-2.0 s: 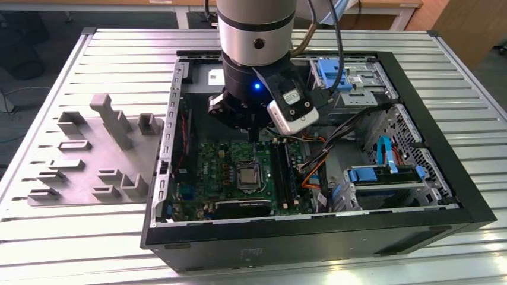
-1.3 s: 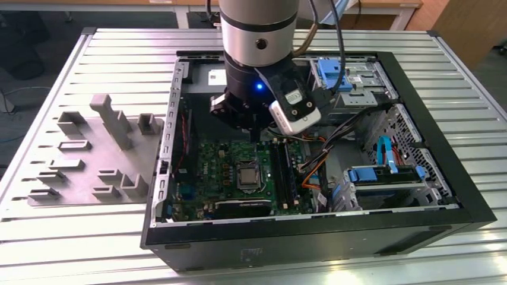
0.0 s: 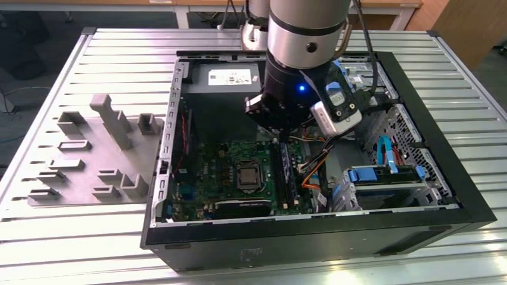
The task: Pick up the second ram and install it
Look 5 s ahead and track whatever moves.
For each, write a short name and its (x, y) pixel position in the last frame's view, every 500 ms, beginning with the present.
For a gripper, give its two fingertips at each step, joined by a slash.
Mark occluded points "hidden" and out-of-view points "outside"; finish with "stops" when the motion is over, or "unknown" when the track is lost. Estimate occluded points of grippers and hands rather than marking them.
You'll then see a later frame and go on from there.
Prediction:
RAM stick: (284, 153) (285, 154) (285, 155) (284, 156) (284, 157) (283, 159) (283, 160) (283, 161) (283, 163) stops
gripper: (283, 149)/(281, 149) (284, 149)/(282, 150) (283, 152)/(282, 152) (283, 155)/(281, 155) (282, 157)/(281, 157) (282, 159)/(281, 159) (282, 161)/(280, 161) (281, 162)/(280, 162) (281, 164)/(280, 164) stops

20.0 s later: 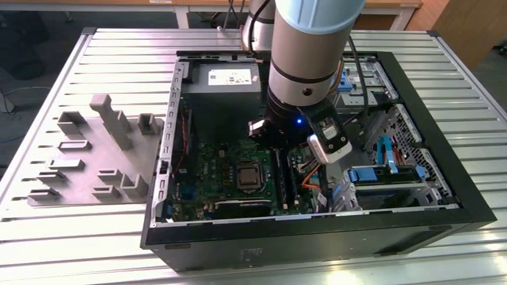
gripper: (285, 164)/(281, 165) (283, 164)/(283, 164) (283, 165)/(283, 165) (283, 165)/(283, 165) (283, 163)/(283, 163) (282, 158)/(282, 158) (281, 154)/(281, 154) stops

